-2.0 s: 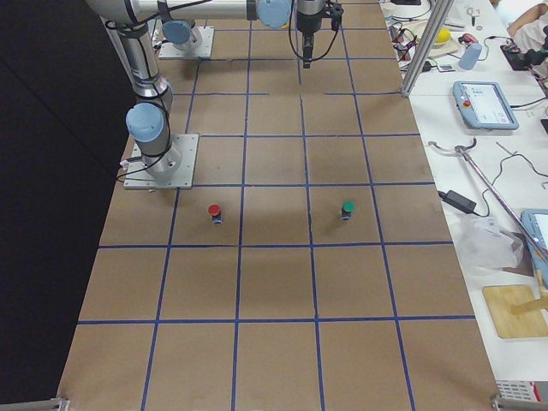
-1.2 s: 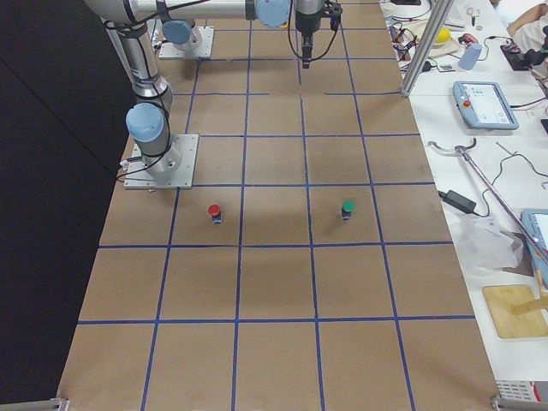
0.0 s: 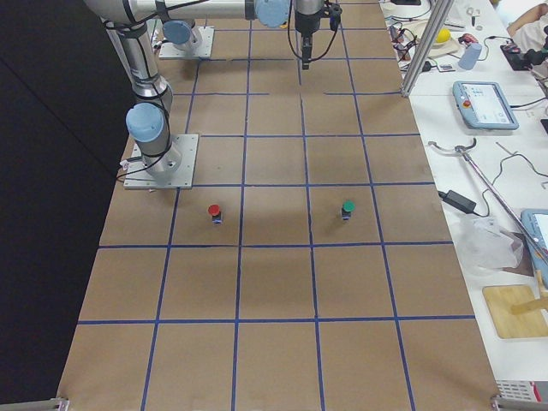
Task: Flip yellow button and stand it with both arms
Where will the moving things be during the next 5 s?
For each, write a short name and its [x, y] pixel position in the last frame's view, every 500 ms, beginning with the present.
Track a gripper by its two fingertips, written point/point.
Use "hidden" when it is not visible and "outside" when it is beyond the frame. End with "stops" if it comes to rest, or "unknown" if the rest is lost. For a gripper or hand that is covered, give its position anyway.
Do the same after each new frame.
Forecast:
robot's left gripper: outside outside outside outside/[278, 3] [285, 7]/[276, 13] [286, 11]/[277, 16] [283, 16]/[279, 18] [285, 14]/[282, 16] [290, 10]/[289, 10] [296, 8]/[298, 5] [299, 2]/outside
robot's right gripper: [306, 50]/[306, 68] [306, 53]/[307, 70] [307, 52]/[308, 70] [307, 53]/[308, 70] [307, 53]/[308, 70] [307, 52]/[309, 70] [308, 52]/[309, 69] [308, 52]/[309, 69] [308, 53]/[309, 70] [313, 56]/[313, 74] [313, 64]/[306, 86]

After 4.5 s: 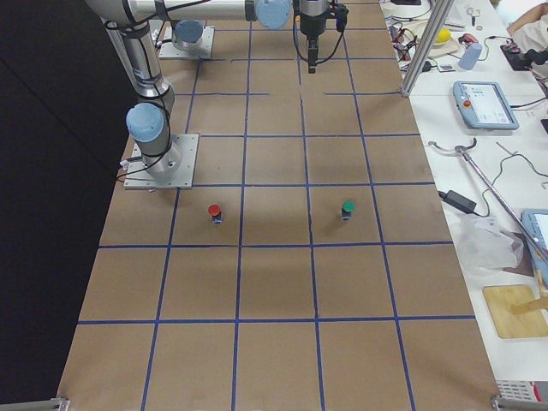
robot's left gripper: [296, 9]/[297, 6] [299, 2]/outside [291, 7]/[297, 0] [284, 10]/[289, 3] [281, 9]/[287, 2] [280, 9]/[286, 2] [281, 12]/[287, 4] [281, 11]/[287, 4] [281, 10]/[287, 3] [274, 10]/outside [279, 20]/[295, 6]
robot's right gripper: [313, 55]/[313, 73] [314, 63]/[308, 85] [299, 47]/[284, 71] [297, 12]/[281, 36] [299, 8]/[284, 32] [303, 12]/[287, 35] [301, 6]/[285, 27] [293, 8]/[282, 23] [290, 9]/[283, 19] [292, 7]/[285, 17] [299, 29]/[294, 41]

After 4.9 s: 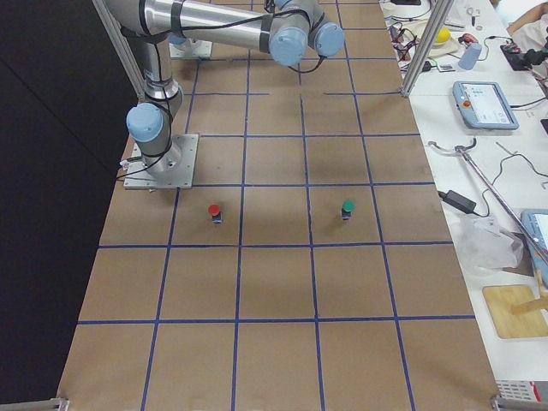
yellow button: hidden hidden hidden [284, 154] [283, 176] [281, 197] [280, 207] [279, 213] stops
robot's left gripper: [275, 18]/[292, 2] [289, 23]/[303, 16] [288, 15]/[295, 19] outside outside outside stops
robot's right gripper: [299, 21]/[293, 32] [295, 66]/[295, 77] [286, 112]/[290, 121] [284, 152]/[291, 160] [280, 180]/[290, 185] [279, 194]/[290, 196] [278, 205]/[289, 207] [277, 208]/[288, 210] [271, 203]/[294, 209] [278, 180]/[301, 192] [297, 139]/[317, 157]

